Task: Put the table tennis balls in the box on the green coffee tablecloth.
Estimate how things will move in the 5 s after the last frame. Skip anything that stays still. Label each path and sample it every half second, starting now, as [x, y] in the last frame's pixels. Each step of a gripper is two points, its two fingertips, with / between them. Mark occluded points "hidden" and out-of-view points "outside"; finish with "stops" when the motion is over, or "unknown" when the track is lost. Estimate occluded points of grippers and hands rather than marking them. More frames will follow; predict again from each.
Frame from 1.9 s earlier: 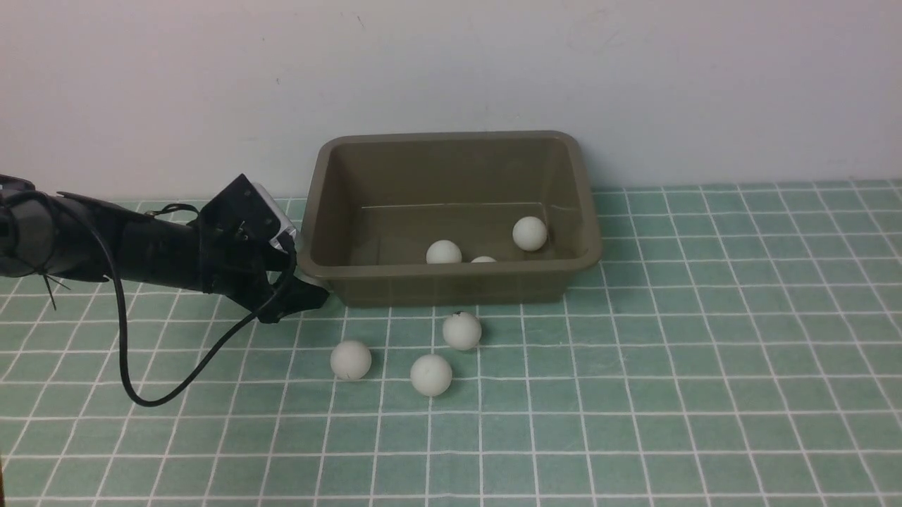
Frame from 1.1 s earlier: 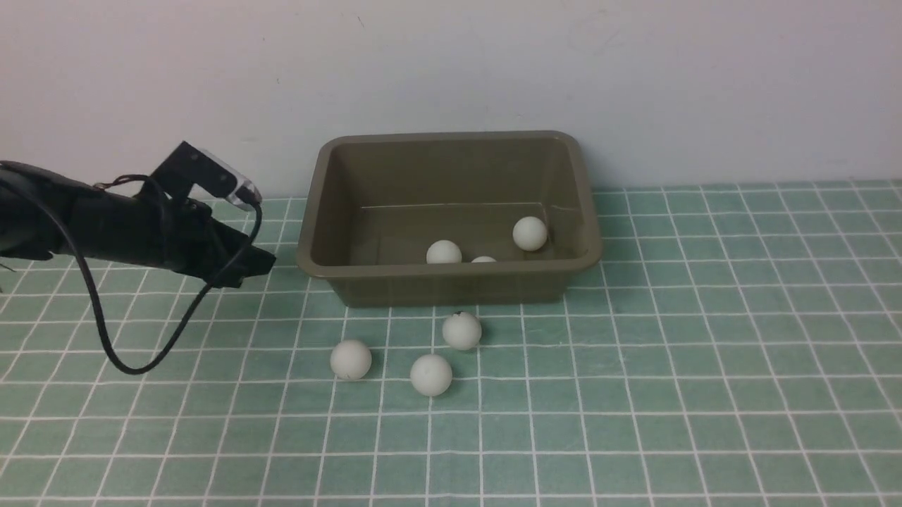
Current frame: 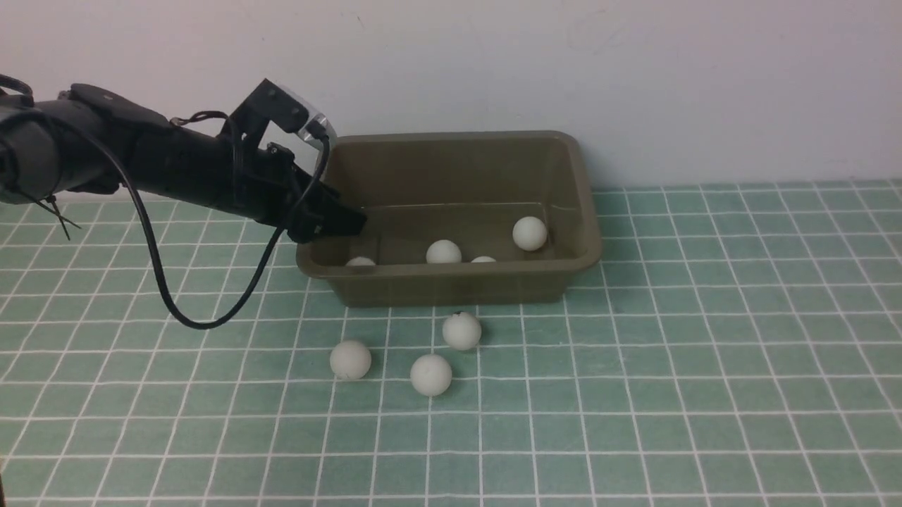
white table tennis ball: [361, 272] hidden [457, 275] stops
white table tennis ball: [351, 359] [351, 359] [351, 359] [351, 359] [351, 359] hidden hidden hidden hidden hidden [377, 220]
white table tennis ball: [444, 256] [454, 248] [478, 228] [477, 224] [476, 220] [469, 230] [461, 241] [455, 247] stops
robot's left gripper: [303, 190]/[324, 211] [178, 166]/[209, 176] [202, 227]/[234, 241] [236, 307]/[267, 326] [249, 308]/[279, 327] [320, 327]/[351, 352] [323, 341]/[360, 361] [337, 348]/[377, 366] [350, 336]/[372, 349] [376, 274]/[399, 289] [374, 192]/[395, 212]

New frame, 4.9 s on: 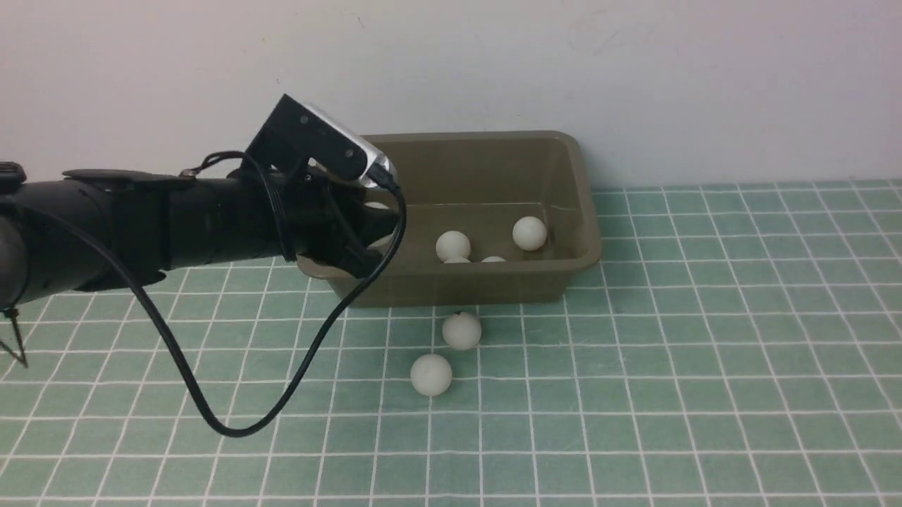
white table tennis ball: [375, 223] [388, 212] [404, 204] [431, 207] [450, 208] [469, 207] [496, 206] [494, 207] [477, 208] [475, 208] [486, 206]
white table tennis ball: [431, 375] [431, 375] [431, 375] [431, 375] [431, 375] [431, 375] hidden hidden [438, 361] [402, 210] [410, 233]
robot's left gripper: [372, 187]/[394, 208] [344, 121]/[390, 144] [352, 249]/[379, 270] [317, 356]/[344, 374] [391, 341]/[420, 362] [392, 371]/[419, 390] [395, 348]/[440, 380] [406, 350]/[448, 382] [414, 361]/[438, 380] [390, 231]/[416, 257] [410, 177]/[435, 203]

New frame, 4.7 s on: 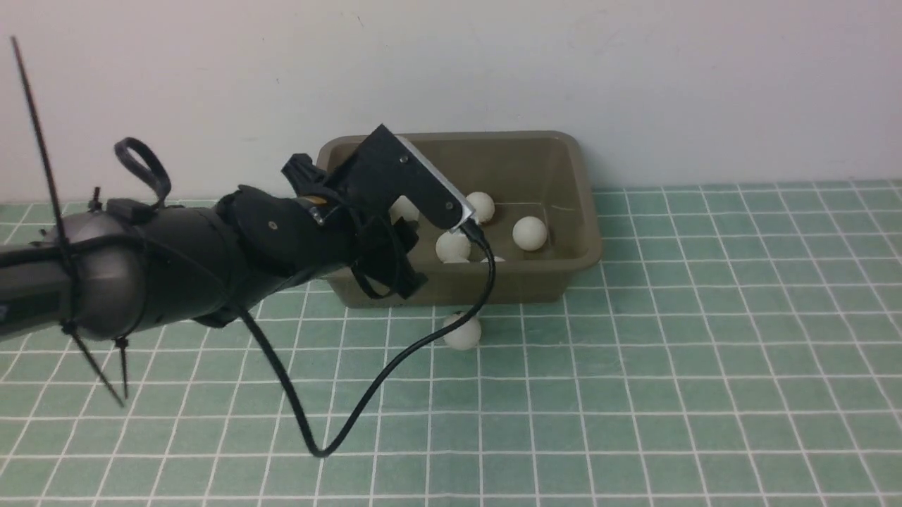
white table tennis ball: [402, 210] [416, 248] [410, 242] [404, 236] [417, 253] hidden [420, 259] [420, 259] [420, 259] [420, 259] hidden
robot's left gripper: [392, 193]/[416, 219] [396, 170]/[430, 201] [482, 171]/[520, 190] [472, 299]/[497, 319] [411, 333]/[441, 344] [457, 321]/[494, 326] [454, 325]/[502, 335] [451, 325]/[500, 334] [450, 319]/[499, 328] [452, 329]/[488, 337] [463, 362]/[493, 370]

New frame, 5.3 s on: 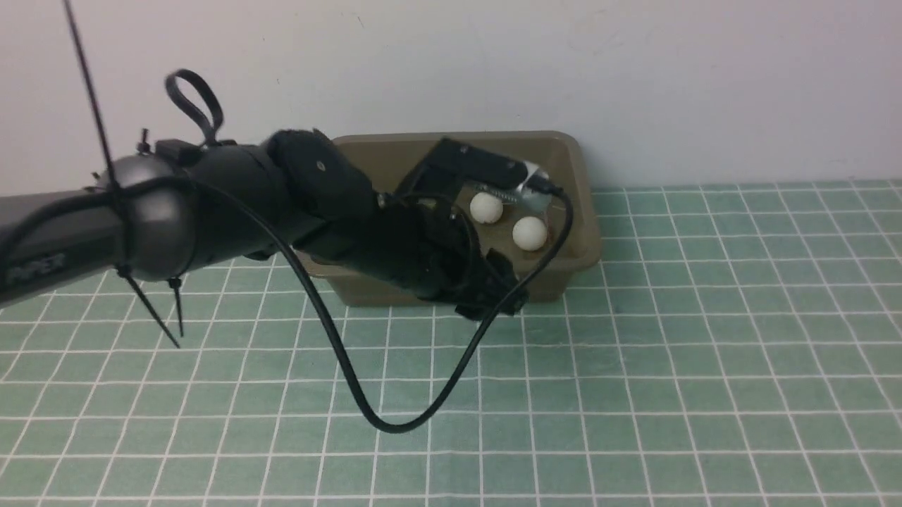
white table tennis ball: hidden [397, 179] [383, 216] [369, 249] [369, 242] [369, 249] [369, 253] [370, 249] stops
robot's left gripper: [486, 298]/[514, 313] [389, 168]/[415, 190] [348, 160]/[388, 187] [352, 25]/[394, 50] [366, 31]/[407, 56] [381, 40]/[420, 63] [398, 49]/[437, 70] [400, 46]/[439, 65] [403, 48]/[442, 68] [405, 51]/[444, 71] [426, 89]/[461, 109]

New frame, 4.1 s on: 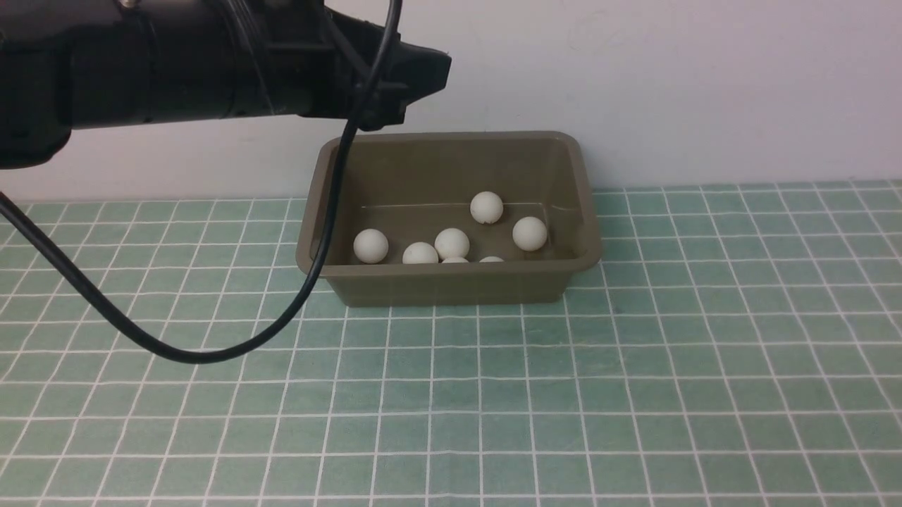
robot's left gripper: [403, 48]/[442, 68] [407, 53]/[445, 73] [428, 93]/[462, 114] [429, 101]/[463, 121] [430, 101]/[463, 121] [430, 99]/[464, 120] [445, 61]/[481, 71] [444, 69]/[479, 84] [338, 172]/[372, 209] [85, 317]/[141, 342] [23, 400]/[91, 421]

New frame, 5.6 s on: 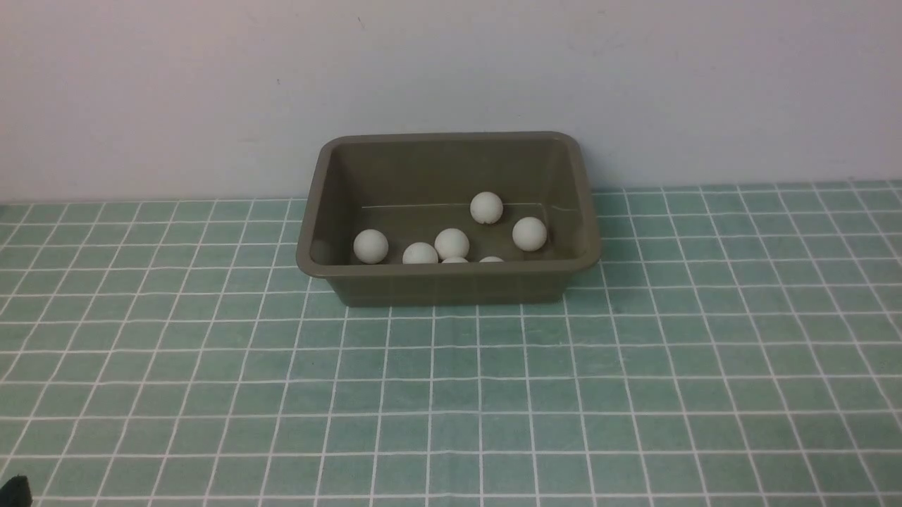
robot's left gripper: outside/[14, 491] outside outside stops

